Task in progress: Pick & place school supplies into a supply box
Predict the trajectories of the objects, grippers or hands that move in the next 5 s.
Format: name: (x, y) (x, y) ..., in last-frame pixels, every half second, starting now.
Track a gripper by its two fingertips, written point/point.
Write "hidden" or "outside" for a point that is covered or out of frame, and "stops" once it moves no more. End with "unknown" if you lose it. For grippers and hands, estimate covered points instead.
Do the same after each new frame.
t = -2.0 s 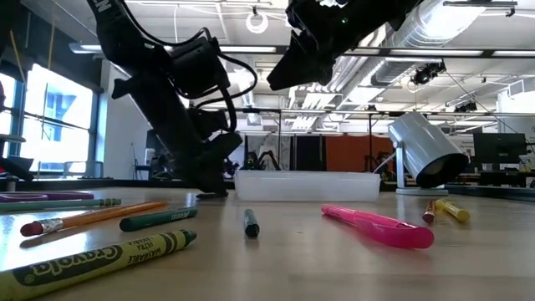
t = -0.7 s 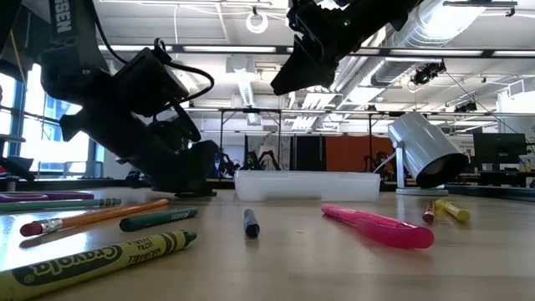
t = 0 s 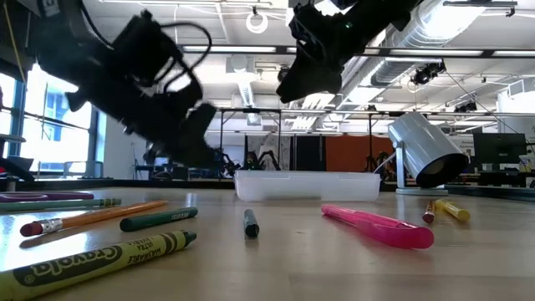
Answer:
dark crayon: (197, 165) (245, 155) (273, 156) (272, 165) hidden hidden hidden hidden hidden hidden hidden
green pen: (57, 204) (57, 204) (57, 204) (57, 204) (57, 204) (57, 204) (60, 204) (66, 204) (71, 203) (94, 195) (127, 181)
robot's left gripper: (220, 170)/(222, 169) (250, 129)/(252, 127) (295, 163)/(301, 162) (253, 136)/(259, 136) (146, 96)/(148, 96) (102, 151)/(102, 149) (88, 201)/(88, 203) (108, 222)/(110, 225) (131, 216)/(132, 217) (175, 205)/(178, 205) (200, 189)/(203, 190)
robot's right gripper: (277, 93)/(281, 99) (281, 98)/(285, 104) (298, 115)/(303, 116) (305, 116)/(310, 116) (301, 111)/(307, 111) (291, 102)/(295, 101) (274, 79)/(277, 79) stops

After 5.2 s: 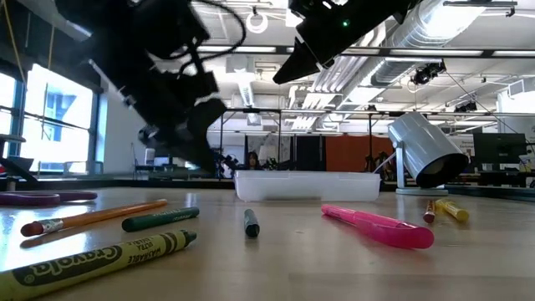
green pen: (140, 176) (209, 132) (273, 137) (279, 159) (286, 180) (292, 197) stops
orange pencil: (90, 217) (90, 217) (90, 217) (90, 217) (90, 217) (90, 217) (90, 217) (90, 217) (89, 217) (84, 217) (82, 205)
robot's left gripper: (216, 170)/(220, 170) (273, 134)/(275, 133) (332, 125)/(334, 124) (345, 163)/(347, 163) (346, 166)/(349, 166) (312, 146)/(317, 144) (197, 106)/(199, 108) (146, 114)/(154, 111) (163, 178)/(174, 176) (155, 202)/(167, 203) (161, 204)/(163, 205)
robot's right gripper: (274, 81)/(277, 82) (336, 93)/(340, 91) (347, 94)/(352, 92) (348, 94)/(352, 92) (346, 93)/(351, 92) (345, 92)/(350, 91) (343, 92)/(348, 91) (339, 90)/(344, 89) (325, 79)/(330, 79) stops

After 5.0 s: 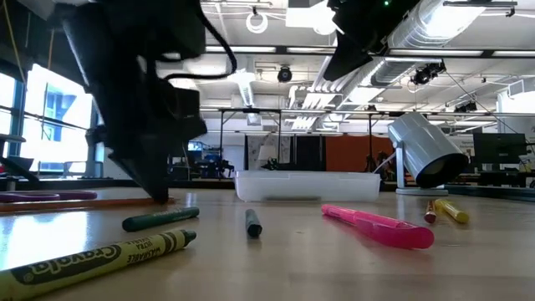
orange pencil: (82, 205) (136, 197) (149, 197) (149, 197) (149, 197) (146, 198) (142, 198) (140, 198) (144, 198) (148, 198) (134, 199)
robot's left gripper: (161, 204)/(163, 205) (182, 205)/(186, 207) (184, 208)/(193, 212) (174, 214)/(186, 215) (183, 214)/(186, 214) (205, 167)/(206, 167) (197, 164)/(201, 164) (179, 214)/(194, 219) (181, 218)/(193, 222) (210, 212)/(212, 213) (210, 153)/(212, 154)

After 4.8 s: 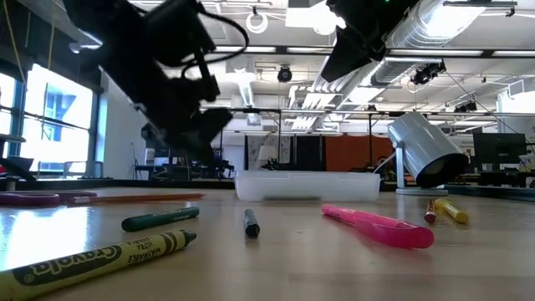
orange pencil: (430, 212) (430, 212) (430, 212) (430, 212) (429, 211) (428, 210) (427, 209) (426, 208) (408, 195) (361, 155) (328, 160)
yellow pen: (453, 211) (453, 211) (453, 211) (453, 211) (455, 211) (459, 210) (464, 210) (465, 210) (469, 212) stops
robot's left gripper: (215, 169)/(215, 169) (198, 135)/(201, 136) (189, 127)/(192, 127) (218, 104)/(220, 105) stops
robot's right gripper: (322, 78)/(326, 80) (301, 78)/(304, 81) (343, 102)/(343, 105) (411, 145)/(390, 149) (453, 210)/(427, 205) (454, 232)/(427, 223) (391, 209)/(376, 204) (376, 215)/(370, 212) (356, 196)/(355, 196) (314, 139)/(314, 139) (269, 123)/(269, 123)

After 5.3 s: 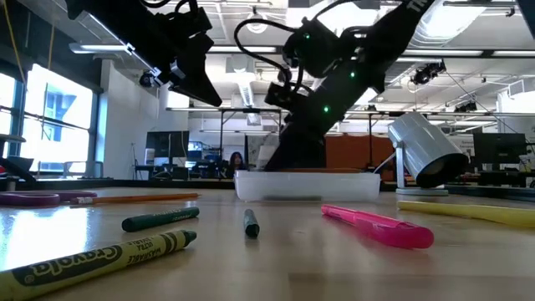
yellow pen: (471, 212) (471, 212) (471, 212) (471, 212) (471, 212) (458, 207) (443, 201) (341, 130) (305, 146) hidden hidden
robot's left gripper: (219, 105)/(222, 105) (219, 106)/(222, 105) (219, 106)/(222, 106) (220, 108)/(222, 107) (220, 108)/(223, 108) (223, 104)/(225, 104) (225, 111)/(228, 111) (224, 114)/(227, 113) (222, 119)/(225, 119) (216, 125)/(219, 124) (193, 144)/(195, 143)
robot's right gripper: (265, 168)/(265, 167) (261, 169)/(263, 167) (250, 162)/(251, 159) (239, 131)/(238, 129) (337, 118)/(339, 120) (436, 204)/(441, 204) (436, 229)/(439, 229) (293, 94)/(294, 94) (300, 159)/(301, 158) (292, 165)/(297, 163) (270, 131)/(275, 133)

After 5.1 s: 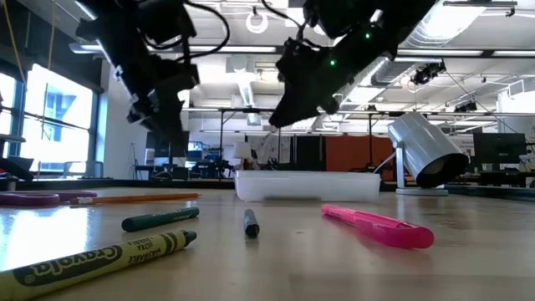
robot's left gripper: (183, 152)/(185, 152) (173, 185)/(176, 185) (196, 176)/(199, 175) (191, 179)/(203, 178) (177, 186)/(190, 187) (178, 190)/(191, 189) (183, 202)/(196, 201) (175, 218)/(189, 222) (175, 220)/(180, 222) (217, 162)/(217, 162) (220, 145)/(223, 144)
robot's right gripper: (270, 123)/(275, 125) (259, 88)/(263, 90) (255, 85)/(259, 87) (254, 83)/(258, 86) (254, 84)/(258, 86) (254, 84)/(258, 87) (254, 84)/(258, 87) (254, 84)/(258, 87) (254, 84)/(258, 87) (254, 84)/(258, 87) (262, 67)/(263, 72)

